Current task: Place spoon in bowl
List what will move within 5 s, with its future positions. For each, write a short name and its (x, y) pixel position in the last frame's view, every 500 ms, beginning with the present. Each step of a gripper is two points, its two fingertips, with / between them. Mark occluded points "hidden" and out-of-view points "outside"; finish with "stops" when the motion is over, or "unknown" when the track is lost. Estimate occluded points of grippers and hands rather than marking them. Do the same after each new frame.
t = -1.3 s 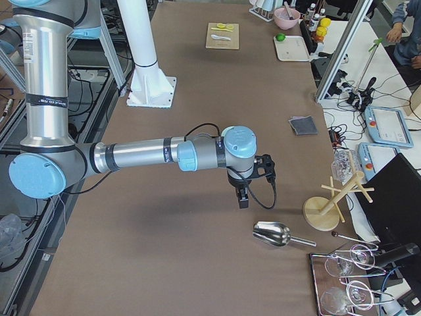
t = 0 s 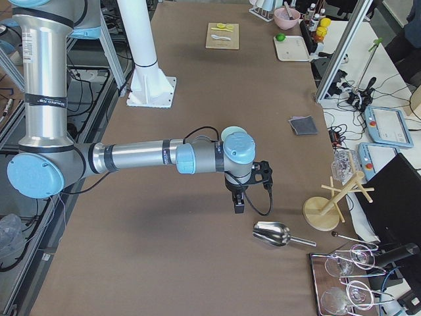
light green bowl: (234, 138) hidden hidden hidden hidden (234, 138) (234, 138) (235, 139) (235, 137) (234, 121) (233, 105)
left gripper: (239, 213)/(238, 209) (241, 209)/(240, 205) (242, 205)/(241, 201) (244, 201)/(243, 197) (239, 182)/(238, 179) (234, 165)/(234, 162) (232, 158)/(233, 155) (231, 159)/(232, 156) (231, 157)/(232, 153) (230, 137)/(231, 133) (229, 117)/(230, 113)
right gripper: outside outside outside outside outside outside (234, 26)/(234, 24) (234, 29)/(234, 27) (233, 33)/(233, 31) (229, 35)/(229, 33) (226, 37)/(226, 35)

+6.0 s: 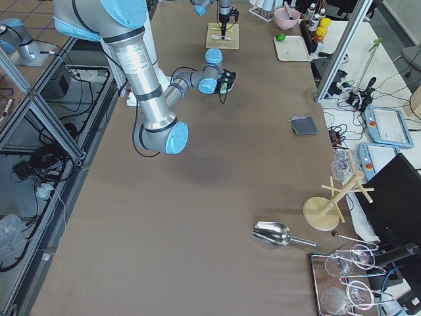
white spoon: (220, 38) (220, 38) (220, 38) (224, 40) (229, 46) (226, 63) (226, 78) (226, 84) stops
left gripper: (216, 93)/(218, 90) (215, 93)/(217, 90) (214, 93)/(216, 90) (216, 101)/(218, 98) (222, 117)/(223, 115) (227, 142)/(228, 139) (227, 152)/(227, 149) (229, 168)/(229, 164) (232, 189)/(232, 185) (235, 209)/(235, 205) (235, 217)/(235, 213)
right gripper: (223, 39)/(223, 37) (223, 39)/(223, 37) (224, 39)/(224, 37) (227, 42)/(227, 40) (233, 48)/(233, 46) (230, 66)/(230, 63) (229, 77)/(229, 75) (231, 68)/(231, 67) (234, 44)/(234, 42) (237, 20)/(237, 18) outside

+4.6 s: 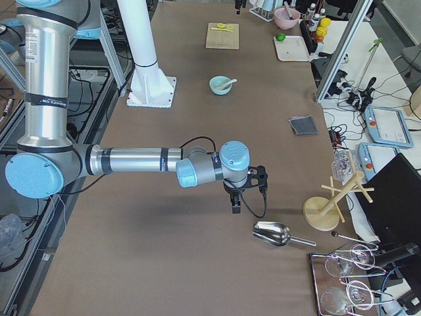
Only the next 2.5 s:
left gripper: (236, 214)/(236, 210) (235, 218)/(235, 214) (234, 222)/(234, 218) (234, 226)/(233, 222) (231, 227)/(231, 223) (229, 228)/(228, 224)

